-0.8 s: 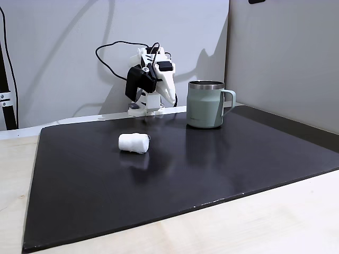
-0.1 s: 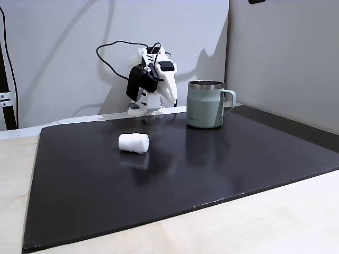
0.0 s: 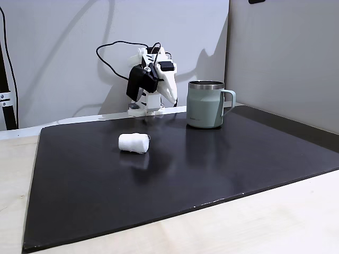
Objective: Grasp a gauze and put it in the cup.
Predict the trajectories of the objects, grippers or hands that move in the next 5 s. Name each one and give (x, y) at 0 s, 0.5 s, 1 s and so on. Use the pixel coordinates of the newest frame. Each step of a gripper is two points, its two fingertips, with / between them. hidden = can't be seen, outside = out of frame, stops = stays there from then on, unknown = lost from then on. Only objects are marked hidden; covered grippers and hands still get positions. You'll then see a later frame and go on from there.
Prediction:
white gauze roll: (134, 143) (134, 143) (134, 143) (134, 143) (134, 143) (134, 143) (134, 143) (134, 141) (143, 112) (157, 67) (176, 43)
white robot gripper: (176, 103)/(174, 103) (168, 85)/(165, 85) (150, 82)/(148, 81) (131, 91)/(134, 91) (118, 113)/(129, 110) (120, 138)/(133, 131) (132, 151)/(141, 143) (133, 151)/(140, 144) (139, 121)/(142, 116) (154, 73)/(154, 71) (176, 49)/(171, 48)

